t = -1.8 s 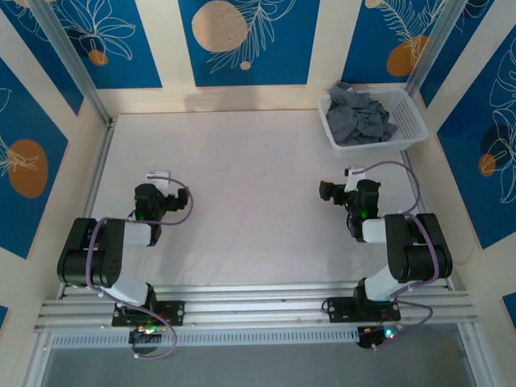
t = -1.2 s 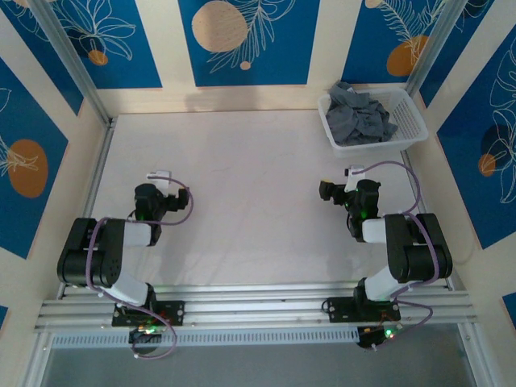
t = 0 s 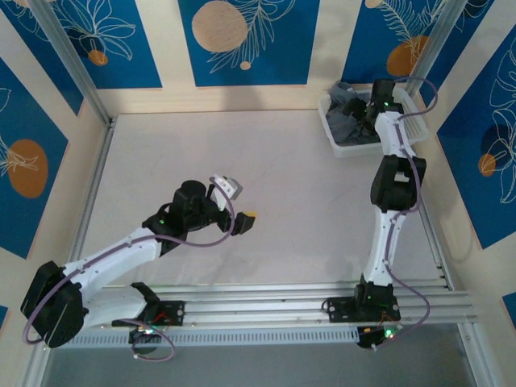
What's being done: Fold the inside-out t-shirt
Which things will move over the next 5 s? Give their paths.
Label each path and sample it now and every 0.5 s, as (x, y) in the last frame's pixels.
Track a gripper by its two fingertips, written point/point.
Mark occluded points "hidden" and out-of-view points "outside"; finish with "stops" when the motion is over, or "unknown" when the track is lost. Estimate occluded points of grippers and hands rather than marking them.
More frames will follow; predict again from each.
gray t-shirt: (358, 117) (347, 103) (330, 117) (299, 218) (299, 218) (298, 218) (275, 210) (255, 207) (254, 207) (249, 200) (251, 202)
robot's left gripper: (236, 193)/(255, 213) (240, 197)/(258, 218) (228, 194)/(247, 216) (217, 201)/(240, 218) (257, 236)/(274, 250) (261, 218)/(262, 218) (177, 199)/(177, 199) (152, 204)/(152, 204) (162, 203)/(162, 203) (162, 195)/(162, 195) (91, 143)/(91, 143)
robot's right gripper: (347, 111)/(365, 125) (339, 99)/(340, 99) (349, 41)/(350, 41) (315, 91)/(341, 91) (335, 199)/(352, 214) (329, 227)/(341, 242) (320, 226)/(338, 236) (321, 226)/(334, 231) (305, 229)/(310, 231) (301, 199)/(301, 199) (355, 156)/(355, 156)

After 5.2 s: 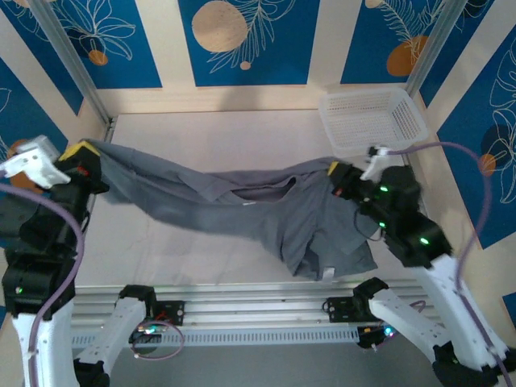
gray t-shirt: (256, 208) (246, 243) (243, 218) (240, 194) (237, 169) (208, 190) (243, 182) (237, 193) (234, 197) (236, 192) (238, 189)
robot's left gripper: (87, 140)/(87, 140) (146, 186)/(147, 186) (144, 182)/(145, 182) (140, 172)/(140, 172) (73, 119)/(74, 119) (30, 97)/(31, 96) (120, 93)/(125, 91) (140, 122)/(165, 110) (215, 201)/(215, 201) (225, 189)/(225, 188) (234, 187)/(244, 188)
robot's right gripper: (333, 164)/(334, 164) (309, 216)/(325, 223) (327, 238)/(340, 246) (326, 194)/(326, 194) (392, 136)/(393, 136) (435, 103)/(435, 103) (370, 88)/(378, 90) (344, 97)/(369, 100) (282, 228)/(282, 228) (296, 214)/(297, 214) (301, 219)/(306, 222)

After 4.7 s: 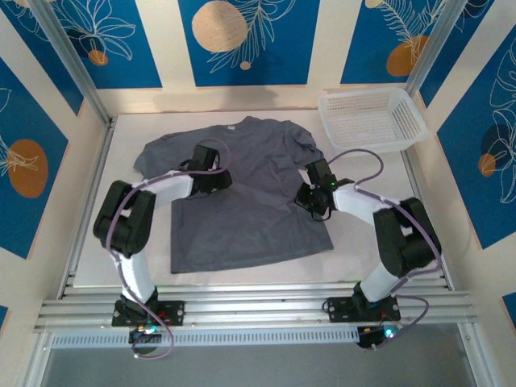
robot's left gripper: (221, 183)/(229, 180) (248, 212)/(259, 221) (259, 228)/(269, 246) (261, 225)/(272, 243) (264, 231)/(275, 251) (280, 240)/(292, 259) (294, 240)/(298, 246) (289, 241)/(294, 246) (283, 243)/(287, 249) (281, 243)/(285, 248) (274, 239)/(278, 244)
robot's right gripper: (300, 202)/(302, 202) (317, 250)/(324, 255) (324, 248)/(330, 253) (316, 238)/(323, 242) (313, 237)/(314, 238) (310, 229)/(310, 229) (313, 229)/(313, 229) stops

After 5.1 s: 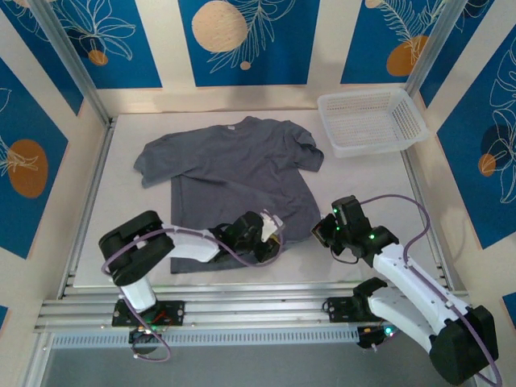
robot's left gripper: (276, 241)/(281, 246) (270, 237)/(276, 243) (272, 240)/(281, 252) (250, 229)/(259, 240) (246, 232)/(250, 237) (257, 243)/(257, 243) (256, 231)/(256, 232) (248, 228)/(261, 241) (230, 213)/(234, 214) (241, 209)/(242, 210) (239, 187)/(239, 187)
robot's right gripper: (315, 231)/(315, 231) (316, 231)/(316, 232) (316, 231)/(316, 232) (316, 231)/(316, 232) (323, 231)/(323, 231) (314, 223)/(324, 231) (264, 249)/(282, 229) (267, 218)/(267, 218) (274, 220)/(276, 218) (249, 242)/(250, 240) (244, 187)/(244, 187)

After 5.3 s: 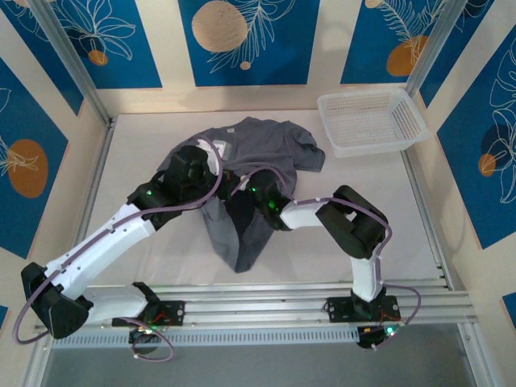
gray t-shirt: (246, 177) (254, 171) (262, 171) (265, 172) (253, 177) (263, 177) (262, 183) (252, 187) (237, 193) (244, 210) (257, 207)
robot's left gripper: (241, 176)/(241, 176) (257, 144)/(258, 144) (294, 157)/(294, 157) (309, 191)/(309, 192) (267, 141)/(267, 141) (267, 128)/(268, 129) (273, 148)/(273, 149) (221, 117)/(222, 117) (184, 139)/(185, 139) (186, 162)/(203, 157) (248, 191)/(254, 190)
robot's right gripper: (243, 163)/(243, 163) (231, 174)/(231, 173) (221, 171)/(221, 171) (201, 158)/(201, 158) (219, 195)/(219, 195) (238, 202)/(239, 202) (228, 216)/(246, 202) (231, 225)/(231, 225) (225, 220)/(225, 219) (254, 181)/(255, 181) (257, 185)/(258, 185)

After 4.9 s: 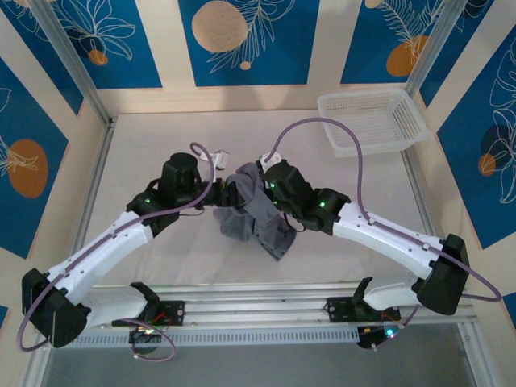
gray t-shirt: (256, 210) (259, 198) (280, 206) (292, 202) (304, 205) (310, 209) (300, 210) (255, 229) (235, 233) (239, 216) (238, 214)
robot's left gripper: (243, 191)/(256, 190) (206, 213)/(207, 213) (182, 198)/(209, 197) (197, 203)/(219, 204) (193, 209)/(216, 222) (179, 218)/(195, 244) (197, 196)/(220, 218) (260, 182)/(273, 196) (261, 185)/(261, 186) (234, 162)/(235, 162) (221, 190)/(222, 190)
robot's right gripper: (257, 183)/(257, 183) (313, 159)/(314, 159) (327, 165)/(327, 166) (378, 169)/(379, 169) (383, 169)/(384, 169) (394, 172)/(394, 172) (334, 162)/(334, 162) (266, 173)/(266, 173) (277, 197)/(294, 197) (297, 215)/(297, 215) (296, 209)/(308, 212)

